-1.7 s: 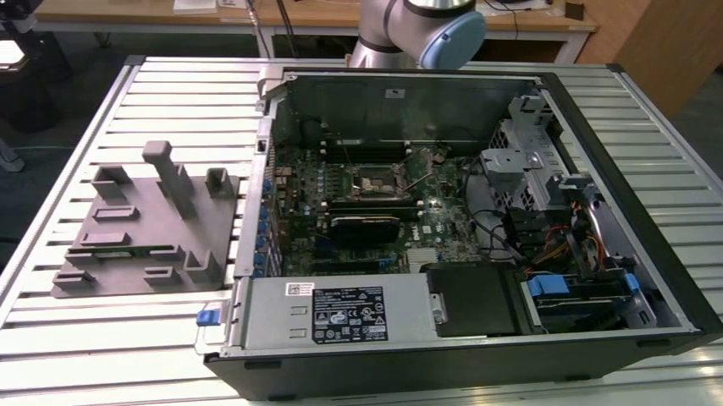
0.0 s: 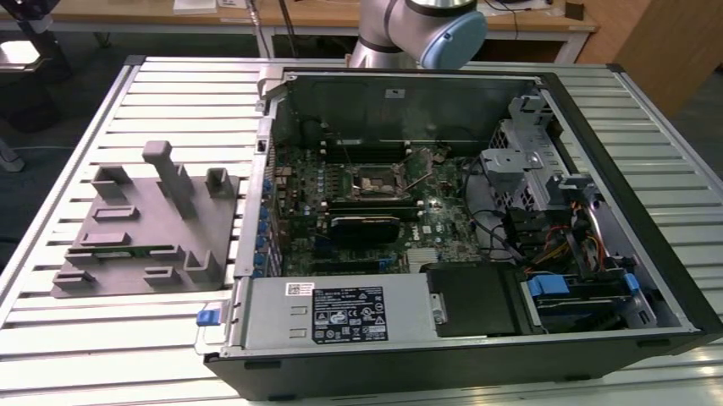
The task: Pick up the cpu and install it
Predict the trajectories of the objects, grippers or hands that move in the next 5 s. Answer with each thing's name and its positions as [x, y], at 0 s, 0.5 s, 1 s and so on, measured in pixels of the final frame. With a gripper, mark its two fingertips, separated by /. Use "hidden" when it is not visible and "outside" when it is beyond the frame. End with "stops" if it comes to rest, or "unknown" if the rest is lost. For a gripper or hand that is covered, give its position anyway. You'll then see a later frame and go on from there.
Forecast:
silver square CPU: [18, 54] [21, 54] [24, 55] [27, 55] [31, 55] [35, 55] [39, 55] [42, 55] [47, 55] [52, 55] [57, 56]
gripper: [58, 69]/[10, 69] [62, 69]/[14, 69] [65, 69]/[17, 69] [68, 69]/[20, 69] [71, 69]/[23, 69] [73, 69]/[25, 69] [77, 69]/[29, 69] [82, 69]/[34, 69] [86, 69]/[39, 69] [91, 69]/[43, 69] [96, 69]/[48, 69]

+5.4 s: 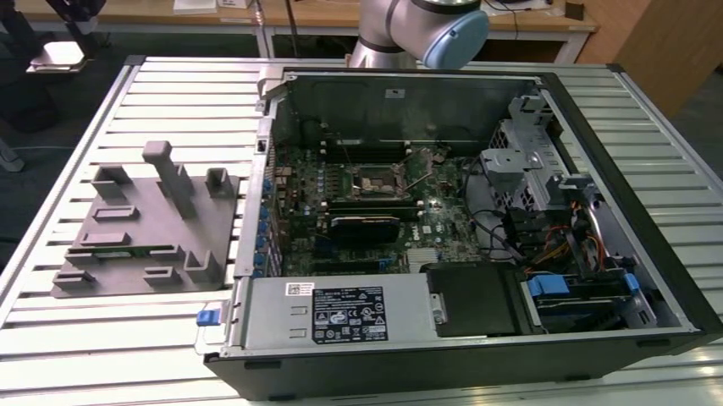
silver square CPU: [61, 56] [65, 56] [69, 56] [73, 56] [78, 56] [83, 56] [88, 56] [93, 56] [98, 56] [103, 56] [110, 56]
gripper: [99, 69]/[52, 69] [103, 69]/[56, 69] [107, 69]/[59, 69] [110, 69]/[63, 69] [116, 69]/[69, 70] [121, 69]/[74, 70] [125, 69]/[78, 70] [129, 69]/[83, 70] [134, 69]/[88, 70] [139, 69]/[92, 70] [144, 69]/[97, 70]

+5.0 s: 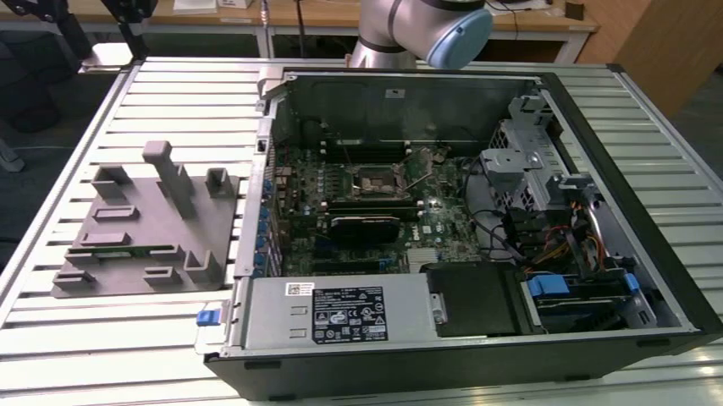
silver square CPU: [110, 56] [114, 56] [120, 56] [125, 56] [131, 56] [137, 57] [144, 58] [152, 58] [163, 59] [169, 61] [186, 65]
gripper: [144, 69]/[97, 70] [149, 69]/[103, 70] [154, 69]/[108, 70] [159, 69]/[113, 70] [164, 70]/[118, 70] [169, 70]/[123, 70] [175, 70]/[129, 70] [184, 70]/[139, 70] [192, 70]/[147, 70] [200, 72]/[155, 72] [213, 76]/[168, 76]

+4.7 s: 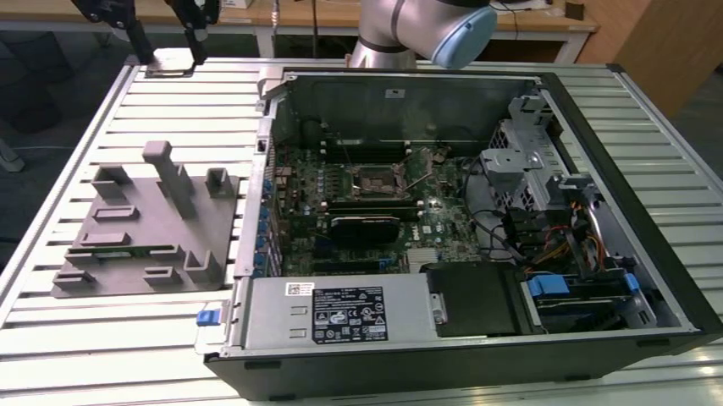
silver square CPU: [172, 62] [196, 68] [215, 73] [240, 80] [263, 86] [286, 89] [305, 91] [309, 92] [313, 92] [317, 93] [323, 93]
gripper: [203, 74]/[158, 74] [222, 78]/[178, 78] [245, 85]/[203, 85] [268, 91]/[226, 92] [289, 96]/[249, 97] [310, 99]/[270, 100] [326, 101]/[287, 102] [331, 102]/[292, 102] [334, 102]/[295, 103] [339, 102]/[300, 103] [344, 102]/[306, 103]

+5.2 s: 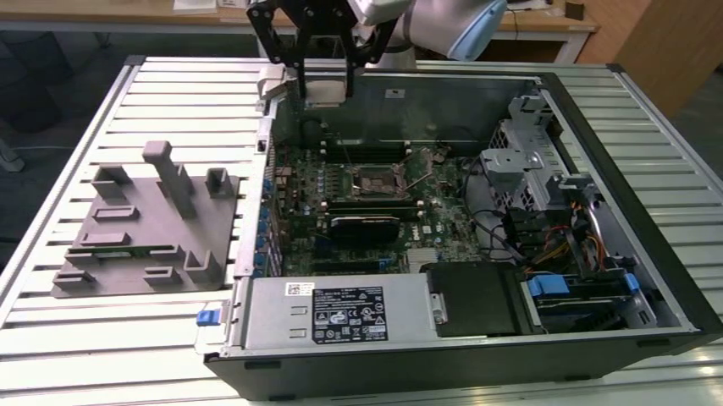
silver square CPU: [325, 94] [333, 94] [342, 94] [366, 95] [382, 96] [393, 96] stops
gripper: [346, 103]/[307, 103] [351, 103]/[313, 103] [364, 103]/[326, 104] [383, 104]/[345, 104] [399, 104]/[362, 105] [409, 104]/[372, 105] [413, 104]/[376, 105] stops

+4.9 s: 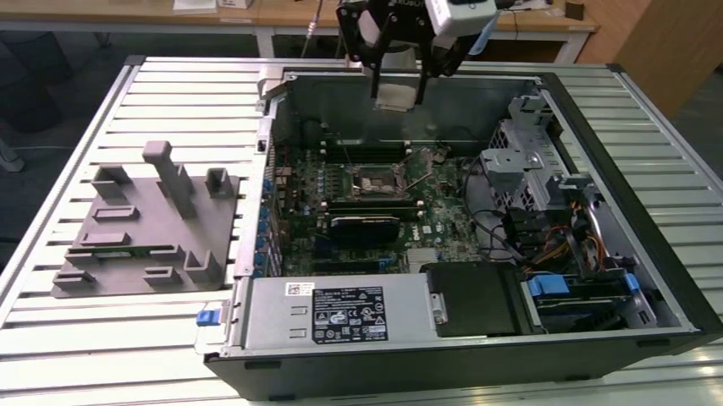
gripper: [414, 109]/[377, 103] [414, 111]/[378, 103] [414, 112]/[378, 102] [414, 114]/[379, 102] [413, 115]/[380, 102] [413, 117]/[381, 102] [412, 118]/[382, 102] [411, 120]/[383, 102] stops

